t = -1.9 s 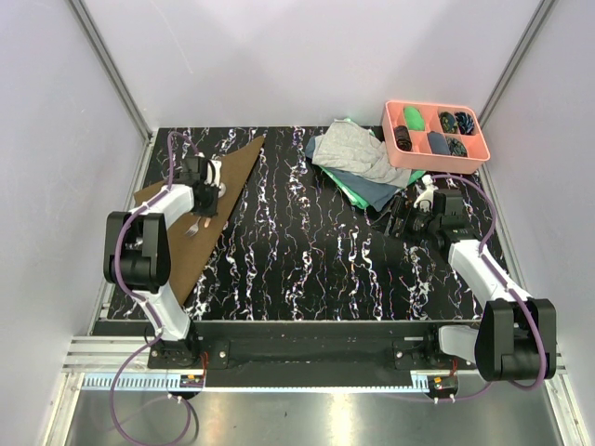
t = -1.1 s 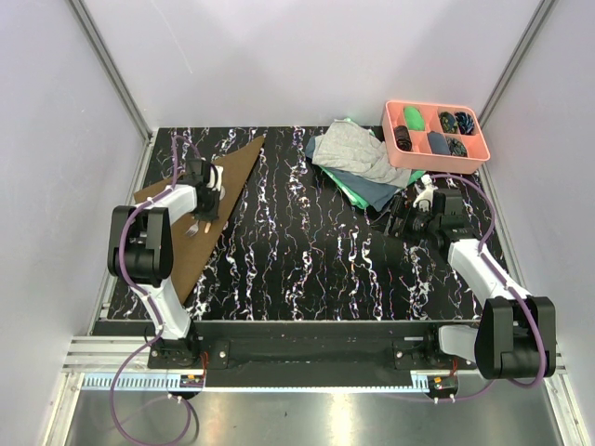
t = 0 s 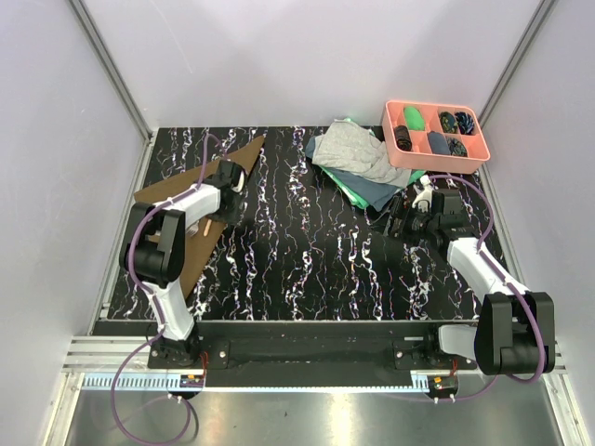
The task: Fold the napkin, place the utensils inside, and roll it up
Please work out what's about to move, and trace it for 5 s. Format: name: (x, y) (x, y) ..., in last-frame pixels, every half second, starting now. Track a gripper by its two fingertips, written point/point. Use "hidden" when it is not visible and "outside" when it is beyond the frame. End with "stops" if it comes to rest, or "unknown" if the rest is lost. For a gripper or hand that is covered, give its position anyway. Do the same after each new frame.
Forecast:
brown cloth napkin: (195, 212) (195, 212) (200, 213) (228, 216) (260, 218) stops
silver fork: (202, 216) (202, 216) (208, 216) (237, 214) (268, 213) stops
spoon with wooden handle: (214, 213) (214, 213) (220, 211) (247, 208) (279, 206) stops
robot's left gripper: (217, 220)/(229, 223) (223, 220)/(227, 221) (229, 219)/(229, 219) (259, 214)/(259, 214) (293, 213)/(309, 215) (248, 216)/(271, 213) (229, 230)/(253, 225) stops
robot's right gripper: (370, 228)/(388, 234) (370, 228)/(388, 234) (370, 228)/(388, 234) (370, 228)/(388, 234) (359, 234)/(376, 239) (301, 281)/(315, 282) (275, 295)/(286, 296) (272, 300)/(282, 301) (273, 305)/(283, 305) (275, 306)/(282, 306) (278, 307)/(278, 307)

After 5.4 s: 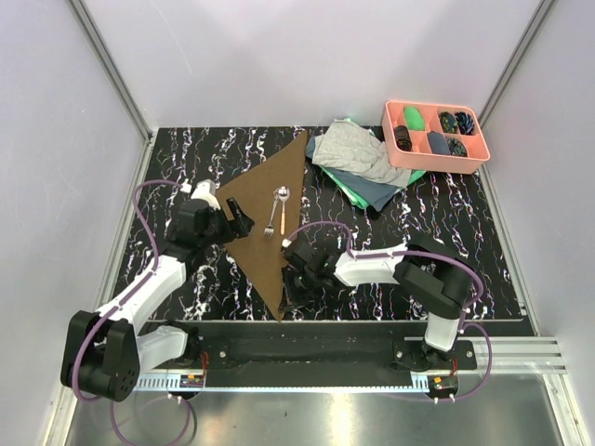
brown cloth napkin: (264, 219) (263, 208) (266, 202) (267, 201) (267, 201) (267, 201) (267, 201) (267, 201) (267, 201) (266, 203) (235, 238)
silver fork: (272, 215) (272, 215) (272, 213) (272, 213) (272, 212) (272, 211) (272, 211) (272, 211) (272, 211) (271, 213) (228, 251)
spoon with wooden handle: (284, 208) (284, 208) (283, 207) (283, 207) (282, 207) (282, 206) (282, 206) (282, 206) (281, 207) (280, 210) (237, 250)
robot's left gripper: (228, 227)/(251, 221) (230, 219)/(253, 212) (220, 209)/(244, 203) (223, 217)/(246, 211) (225, 227)/(247, 219) (226, 228)/(248, 219) (226, 229)/(248, 220) (226, 229)/(248, 221) (227, 229)/(248, 220) (226, 227)/(248, 219) (223, 220)/(246, 213)
robot's right gripper: (281, 311)/(281, 311) (270, 243)/(270, 243) (282, 191)/(282, 191) (291, 198)/(291, 198) (292, 192)/(292, 192) (292, 179)/(304, 185) (298, 186)/(309, 192) (297, 191)/(306, 195) (297, 193)/(303, 196) (297, 200)/(297, 200) (258, 250)/(258, 250)

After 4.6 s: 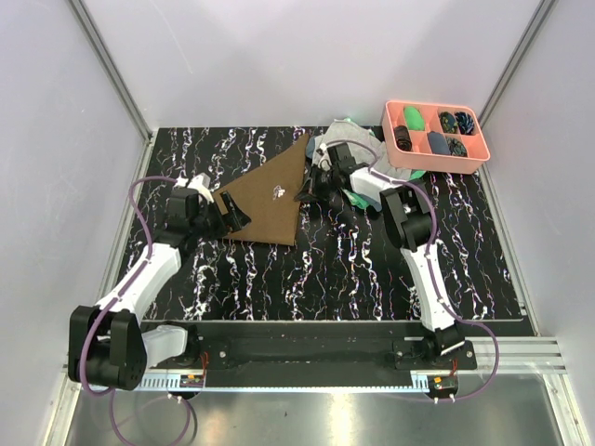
brown cloth napkin: (266, 203) (232, 241) (220, 251) (219, 251) (219, 251) (219, 251) (234, 243) (252, 233) (246, 236) (240, 242) (240, 243)
silver fork: (271, 214) (226, 254) (217, 263) (217, 263) (217, 263) (217, 263) (230, 255) (246, 245) (246, 245) hidden hidden
spoon with wooden handle: (280, 210) (234, 252) (225, 261) (225, 261) (225, 261) (225, 261) (239, 253) (257, 242) (257, 242) hidden hidden
robot's left gripper: (226, 227)/(248, 219) (223, 219)/(245, 212) (211, 206)/(238, 204) (208, 211)/(236, 209) (208, 211)/(235, 209) (208, 212)/(236, 209) (208, 213)/(236, 211) (209, 216)/(236, 213) stops
robot's right gripper: (295, 202)/(295, 202) (254, 256)/(254, 256) (277, 234)/(289, 239) (289, 197)/(299, 202) (285, 191)/(292, 197) (290, 197)/(290, 197) (311, 198)/(311, 198) (322, 184)/(322, 184) (261, 216)/(261, 216) (237, 257)/(237, 257) (241, 275)/(241, 275)

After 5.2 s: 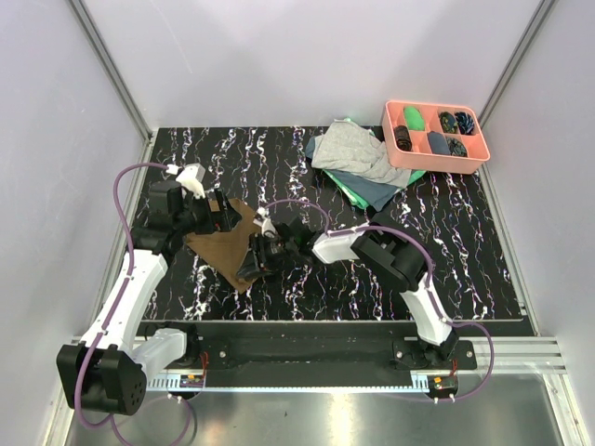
brown cloth napkin: (240, 243) (240, 243) (240, 243) (240, 244) (241, 244) (261, 243) (290, 236) stops
robot's left gripper: (213, 218)/(239, 216) (213, 219)/(240, 217) (214, 220)/(240, 217) (215, 220)/(241, 218) (215, 220)/(241, 218) (238, 232)/(262, 229) (257, 262)/(281, 258) (268, 270)/(282, 265) (267, 276)/(280, 271) (276, 275)/(277, 275) (269, 261)/(269, 261)
robot's right gripper: (237, 276)/(245, 277) (251, 242)/(263, 240) (276, 233)/(286, 233) (278, 241)/(284, 241) (284, 247)/(284, 247) (303, 252)/(303, 252) (334, 258)/(334, 258) (334, 257)/(334, 257) (333, 256)/(333, 256) (332, 256)/(332, 256) (311, 253)/(329, 249)

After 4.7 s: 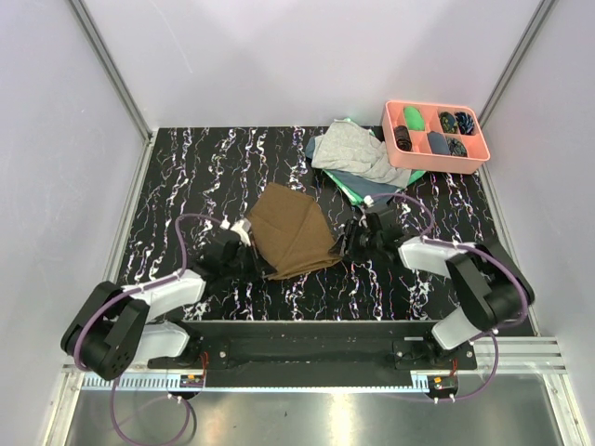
brown cloth napkin: (291, 234) (286, 235) (281, 236) (278, 236) (277, 238) (278, 244) (282, 257) stops
robot's left gripper: (275, 269)/(275, 269) (264, 263)/(264, 263) (256, 267)/(256, 267) (253, 268)/(253, 268) (251, 267)/(255, 266) (237, 269)/(251, 262) (228, 273)/(242, 264) (234, 265)/(249, 261) (247, 267)/(263, 268) (257, 271)/(272, 275) (260, 274)/(270, 277)
robot's right gripper: (329, 252)/(339, 255) (286, 263)/(304, 248) (266, 286)/(280, 261) (270, 284)/(282, 263) (280, 268)/(280, 266) (280, 278)/(280, 278) (283, 293)/(283, 293) stops

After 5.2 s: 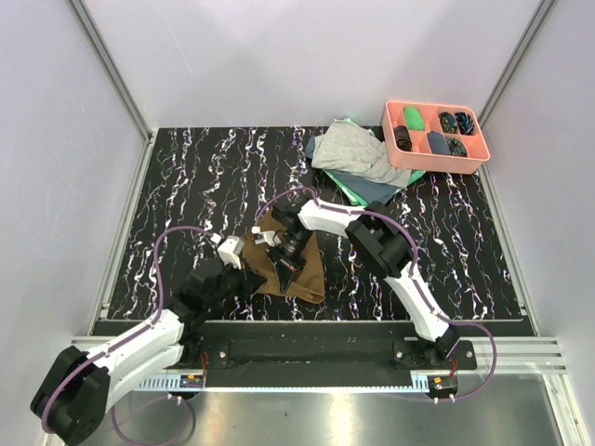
brown cloth napkin: (285, 260) (280, 257) (275, 254) (274, 254) (273, 254) (274, 254) (278, 258) (280, 260) (281, 262) (282, 261) (287, 260)
robot's left gripper: (264, 277)/(265, 277) (259, 280)/(259, 280) (255, 278)/(255, 278) (256, 277)/(256, 277) (254, 278)/(254, 278) (250, 276)/(259, 273) (239, 269)/(258, 264) (238, 275)/(259, 269) (246, 283)/(259, 278) (255, 285)/(255, 285) (260, 283)/(260, 283)
robot's right gripper: (283, 292)/(283, 292) (288, 274)/(295, 270) (295, 282)/(306, 262) (283, 291)/(293, 267) (288, 294)/(293, 279) (292, 290)/(292, 290) (296, 291)/(296, 291) (296, 299)/(296, 299) (296, 299)/(296, 299) (296, 296)/(296, 296) (294, 281)/(302, 276)

